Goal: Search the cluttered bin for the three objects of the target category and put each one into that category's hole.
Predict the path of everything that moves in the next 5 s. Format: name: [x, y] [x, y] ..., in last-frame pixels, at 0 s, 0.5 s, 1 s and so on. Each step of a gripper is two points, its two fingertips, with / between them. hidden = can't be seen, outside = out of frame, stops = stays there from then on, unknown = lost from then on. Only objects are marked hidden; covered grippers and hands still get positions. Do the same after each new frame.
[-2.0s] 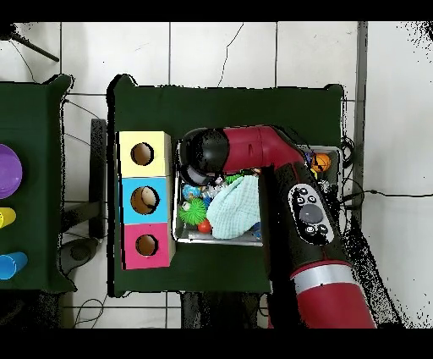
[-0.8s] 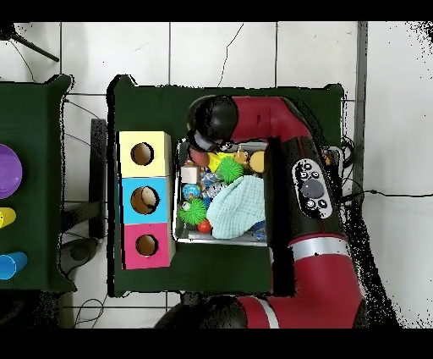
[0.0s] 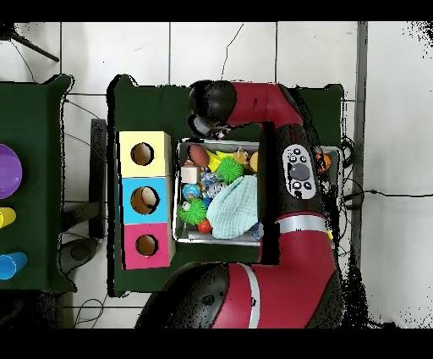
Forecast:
gripper: [211, 122]/[220, 132] [193, 113]/[203, 123] [195, 114]/[206, 124] [200, 128]/[210, 137] [196, 141]/[206, 149] [190, 143]/[201, 152] [191, 144]/[201, 152] [193, 143]/[202, 151] [206, 148]/[206, 148] [212, 151]/[212, 151] [206, 151]/[206, 151]

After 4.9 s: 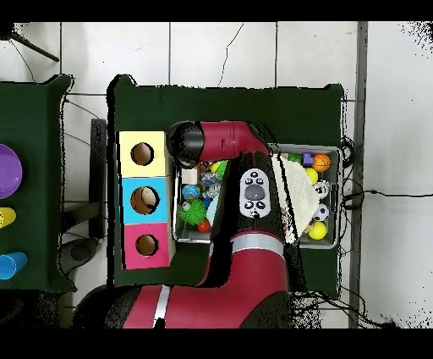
gripper: [208, 151]/[208, 151] [197, 151]/[197, 151] [203, 158]/[203, 158] [226, 157]/[226, 157] [221, 158]/[221, 158] [207, 153]/[207, 153] [206, 147]/[206, 147] [201, 152]/[201, 152] [186, 160]/[186, 160] [189, 173]/[189, 173] [207, 182]/[207, 182]

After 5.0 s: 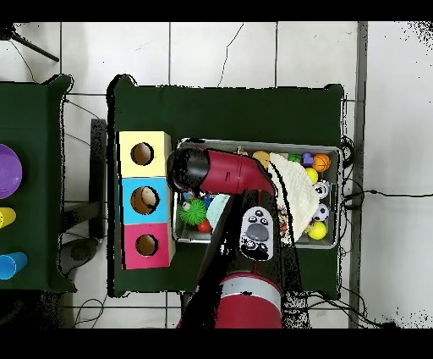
gripper: [207, 182]/[207, 182] [208, 181]/[208, 181] [214, 173]/[214, 173] [218, 162]/[218, 162] [217, 155]/[217, 155] [206, 153]/[206, 153] [195, 146]/[198, 158] [195, 144]/[198, 157] [205, 140]/[207, 153] [205, 140]/[207, 153] [191, 140]/[193, 153]

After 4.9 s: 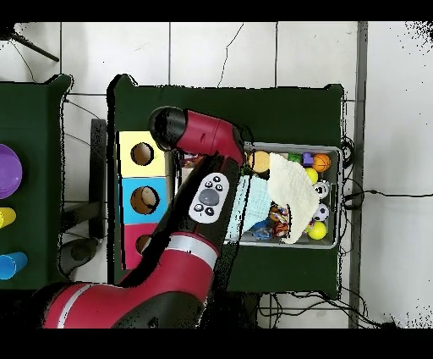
gripper: [195, 140]/[197, 153] [186, 141]/[187, 154] [193, 148]/[194, 161] [199, 161]/[200, 174] [195, 161]/[196, 173] [194, 158]/[195, 171] [197, 157]/[198, 170] [213, 159]/[213, 171] [219, 159]/[219, 172] stops

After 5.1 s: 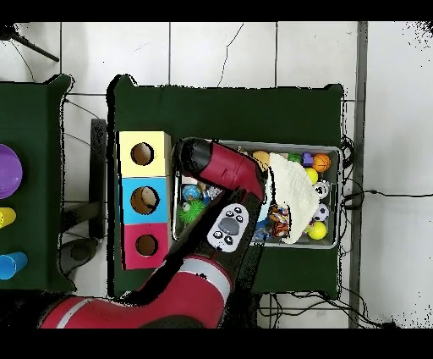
gripper: [218, 160]/[217, 173] [220, 160]/[220, 173] [223, 170]/[223, 170] [228, 172]/[228, 172] [227, 164]/[228, 177] [227, 162]/[228, 175] [226, 157]/[227, 170] [219, 153]/[220, 166] [219, 138]/[220, 151] [225, 134]/[226, 147] [228, 135]/[229, 148]

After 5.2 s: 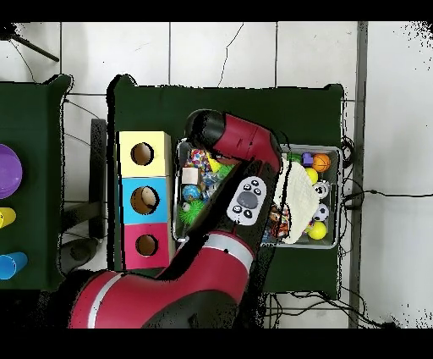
gripper: [227, 138]/[227, 152] [221, 146]/[221, 159] [221, 145]/[221, 158] [223, 146]/[224, 159] [224, 146]/[225, 159] [225, 146]/[225, 159] [232, 153]/[232, 153] [237, 152]/[237, 152] [234, 153]/[234, 153] [227, 154]/[227, 154] [220, 153]/[220, 153]

